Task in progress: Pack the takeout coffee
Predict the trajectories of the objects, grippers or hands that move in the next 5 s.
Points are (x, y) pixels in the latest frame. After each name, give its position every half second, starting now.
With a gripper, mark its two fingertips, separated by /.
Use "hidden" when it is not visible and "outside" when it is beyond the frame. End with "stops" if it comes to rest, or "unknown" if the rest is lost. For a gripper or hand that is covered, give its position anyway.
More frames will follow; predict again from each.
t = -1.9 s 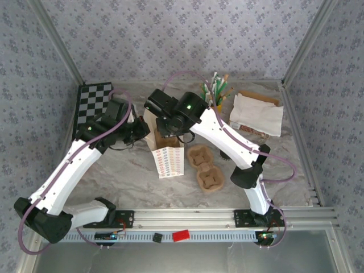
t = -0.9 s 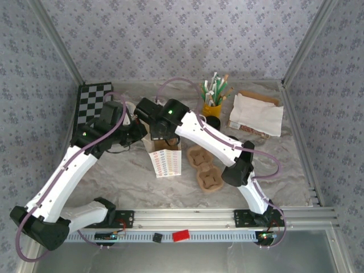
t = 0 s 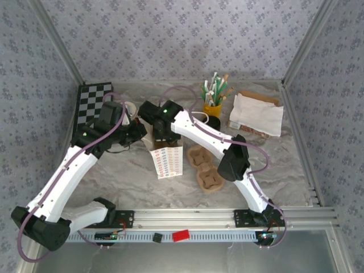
robot's right gripper: (168, 138)/(169, 138) (169, 141)/(170, 141) (167, 146)/(169, 145) (167, 143)/(168, 143) (166, 146)/(167, 145) (165, 138)/(166, 138) (169, 145)/(170, 145) (167, 148)/(168, 147) (167, 146)/(168, 146) (165, 140)/(166, 140) (166, 145)/(166, 145)

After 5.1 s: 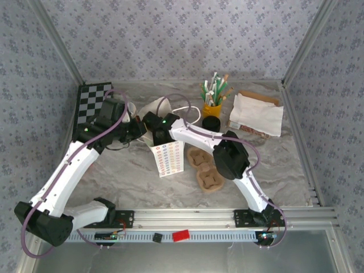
patterned paper bag: (163, 135) (163, 135) (163, 135) (162, 134) (162, 129) (162, 123) (160, 125) (159, 125) (161, 125) (163, 126) (164, 126)
brown pulp cup carrier: hidden hidden (166, 146) (164, 143) (164, 137) (165, 131) (163, 134) (162, 134) (164, 134) stops
robot's left gripper: (144, 130)/(144, 130) (144, 129)/(144, 129) (143, 129)/(143, 129) (142, 127)/(142, 127) (145, 121)/(145, 121) (144, 115)/(144, 115) (138, 122)/(144, 119) (136, 119)/(142, 116) (143, 116)/(144, 116) (145, 115)/(149, 113) (137, 115)/(146, 113)
robot's right gripper: (165, 146)/(165, 146) (165, 141)/(166, 141) (162, 134)/(163, 134) (164, 127)/(165, 127) (166, 124)/(168, 124) (168, 119)/(170, 119) (168, 119)/(170, 119) (170, 118)/(173, 118) (174, 117)/(178, 117) (172, 119)/(177, 119) (174, 120)/(182, 119)

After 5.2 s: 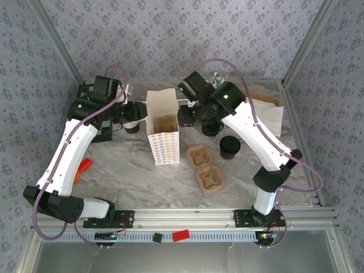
robot's left gripper: (135, 116)/(144, 113) (137, 121)/(148, 119) (133, 124)/(144, 123) stops
robot's right gripper: (183, 121)/(192, 120) (229, 136)/(246, 140) (224, 140)/(243, 146) (222, 141)/(240, 147) (221, 141)/(238, 147) (223, 142)/(240, 146) stops

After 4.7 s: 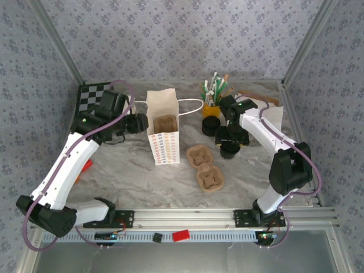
black lidded coffee cup: (230, 147) (230, 147) (230, 146) (231, 146) (234, 144) (227, 140) (202, 128) (195, 124) (187, 122) (185, 120) (184, 121)
robot's left gripper: (132, 125)/(144, 123) (133, 125)/(145, 123) (133, 125)/(145, 123) (132, 125)/(145, 123) (132, 125)/(146, 122) (136, 124)/(146, 123) (143, 122)/(148, 121) (147, 121)/(148, 121) (151, 121)/(151, 121) stops
robot's right gripper: (221, 144)/(239, 145) (222, 144)/(240, 145) (223, 143)/(240, 143) (224, 142)/(239, 143) (227, 141)/(243, 141) (220, 136)/(238, 135) (195, 126)/(213, 123) (191, 122)/(209, 119) (186, 118)/(203, 116) (184, 115)/(200, 115) (184, 115)/(200, 116)

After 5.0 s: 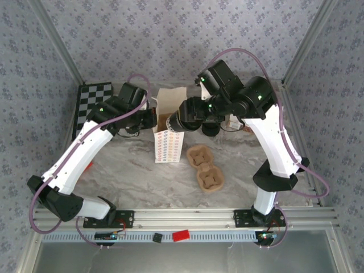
brown pulp cup carrier: (168, 133) (171, 135) (173, 136) (173, 136) (172, 136) (171, 136) (170, 136) (170, 137) (172, 138) (173, 140) hidden
black lidded coffee cup: (184, 121) (184, 121) (180, 123) (178, 123) (177, 124) (176, 125) (175, 126) (175, 127) stops
robot's left gripper: (154, 121)/(154, 121) (157, 123)/(157, 123) (159, 124)/(159, 124) (161, 124)/(161, 124) (161, 123)/(161, 123) (159, 125)/(159, 125) (156, 124)/(156, 124) stops
robot's right gripper: (184, 115)/(200, 116) (183, 113)/(199, 114) (177, 116)/(193, 117) (174, 118)/(189, 119) (171, 120)/(187, 121) (169, 123)/(184, 123) (169, 124)/(184, 123) (169, 124)/(184, 124) (169, 124)/(183, 125) stops

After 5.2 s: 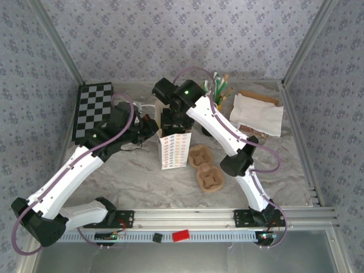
black lidded coffee cup: (173, 130) (173, 131) (173, 133) (172, 134) (172, 135) (171, 136) stops
robot's right gripper: (168, 127)/(182, 127) (167, 129)/(181, 129) (167, 131)/(181, 131) (166, 133)/(180, 133) (165, 135)/(179, 135) (165, 136)/(178, 136) (164, 137)/(178, 136) (166, 139)/(179, 137) (167, 141)/(180, 139) stops

